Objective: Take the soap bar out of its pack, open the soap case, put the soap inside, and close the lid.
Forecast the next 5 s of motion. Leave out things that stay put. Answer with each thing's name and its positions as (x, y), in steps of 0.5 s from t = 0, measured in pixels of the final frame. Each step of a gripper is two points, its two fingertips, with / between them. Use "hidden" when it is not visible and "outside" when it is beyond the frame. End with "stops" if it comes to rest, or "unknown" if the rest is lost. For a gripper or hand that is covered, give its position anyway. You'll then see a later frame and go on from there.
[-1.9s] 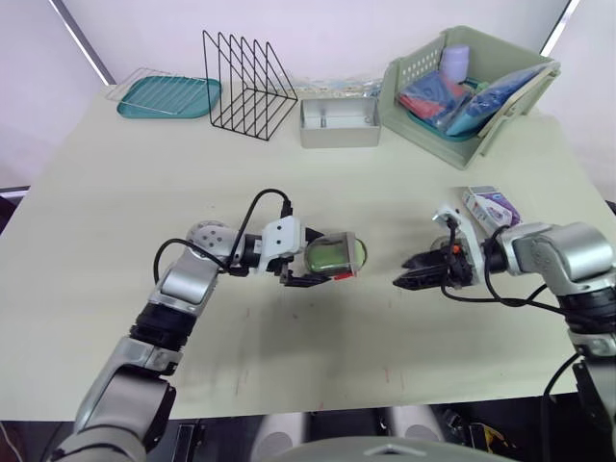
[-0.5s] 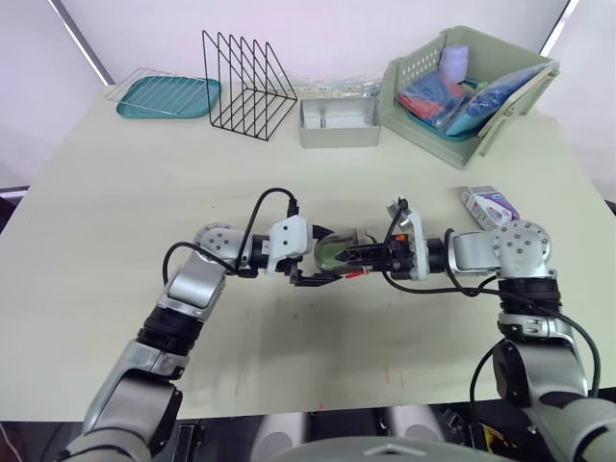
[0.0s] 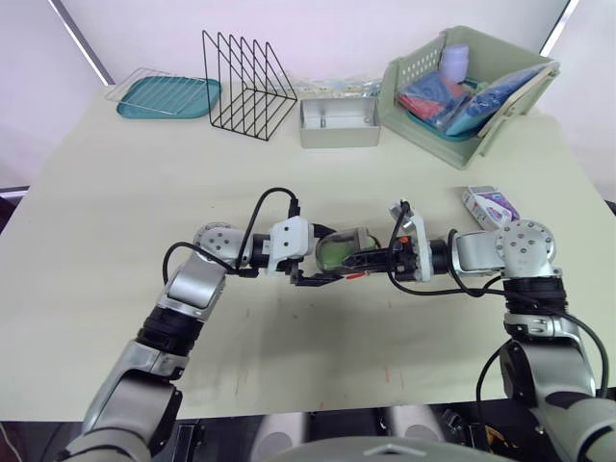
translucent grey soap case: (344, 252) (342, 253) (355, 255) (362, 254) (368, 253) (370, 252) (370, 251) (371, 251) (371, 251) (359, 252) (357, 256)
green soap bar: (348, 251) (347, 252) (361, 254) (366, 252) (371, 250) (372, 249) (372, 248) (372, 248) (372, 248) (362, 251) (358, 254)
left gripper: (343, 236)/(344, 277) (339, 233)/(342, 280) (317, 238)/(319, 280) (332, 232)/(338, 273) (347, 226)/(357, 266) (361, 224)/(372, 265) (373, 225)/(382, 266) (378, 231)/(383, 268) (379, 237)/(384, 260) (365, 237)/(367, 265) (359, 241)/(362, 269)
right gripper: (347, 264)/(342, 261) (346, 265)/(341, 263) (361, 266)/(355, 267) (365, 255)/(367, 265) (370, 245)/(378, 263) (372, 240)/(383, 262) (372, 240)/(384, 262) (372, 240)/(385, 262) (372, 240)/(385, 262) (368, 233)/(379, 278) (391, 212)/(390, 257)

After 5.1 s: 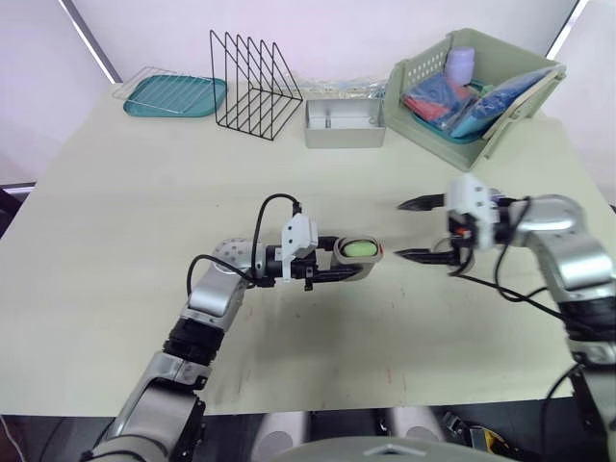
clear domed soap case lid: (453, 255) (452, 254) (454, 255) (456, 257) (457, 256) (456, 255) (454, 250) (401, 231) (377, 244) (371, 245) (365, 246)
right gripper: (397, 207)/(393, 252) (589, 240)/(552, 261) (546, 238)/(516, 261) (503, 236)/(479, 262) (478, 239)/(455, 265) (469, 244)/(450, 263) (466, 242)/(450, 257) (409, 216)/(404, 244) (385, 228)/(385, 258) (375, 228)/(377, 258) (367, 228)/(370, 258)

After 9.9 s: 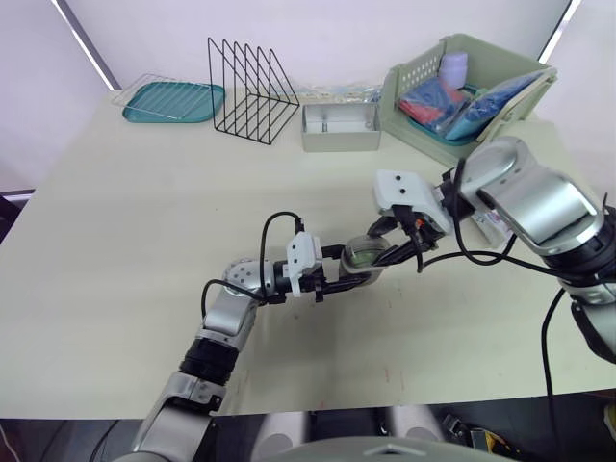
right gripper: (367, 234)/(372, 265) (369, 235)/(375, 270) (371, 237)/(377, 275) (370, 235)/(376, 274) (370, 234)/(376, 273) (370, 234)/(376, 273) (384, 238)/(390, 273) (402, 248)/(404, 277) (408, 250)/(408, 263) (408, 253)/(408, 256) (401, 254)/(401, 257)

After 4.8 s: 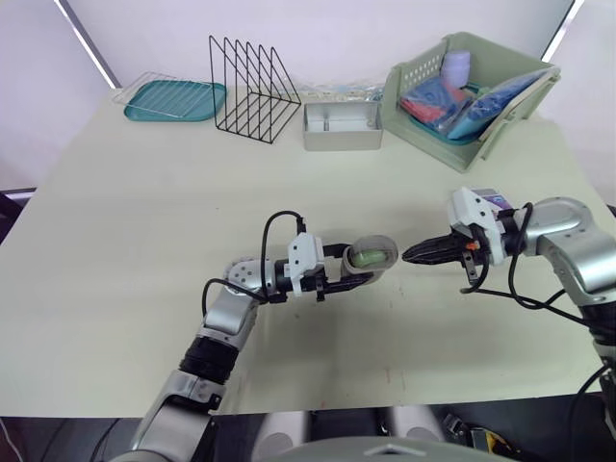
right gripper: (402, 255)/(402, 258) (399, 254)/(399, 257) (396, 252)/(396, 255) (393, 252)/(393, 255) (393, 252)/(393, 255) (394, 239)/(394, 243) (385, 234)/(385, 238) (374, 232)/(374, 235) stops

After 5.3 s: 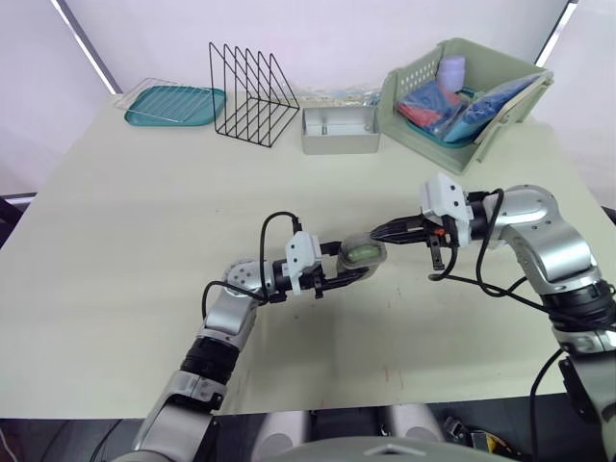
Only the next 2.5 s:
translucent grey soap case: (361, 260) (361, 260) (360, 257) (361, 276) (362, 278) (352, 275)
green soap bar: (363, 257) (363, 256) (362, 254) (361, 273) (363, 275) (353, 272)
left gripper: (362, 244)/(369, 269) (362, 244)/(369, 269) (361, 241)/(369, 266) (365, 265)/(371, 271) (370, 270)/(376, 266) (354, 264)/(361, 263)
right gripper: (370, 233)/(370, 237) (373, 229)/(373, 233) (401, 224)/(400, 270) (401, 235)/(400, 283) (396, 240)/(396, 288) (395, 237)/(393, 283)

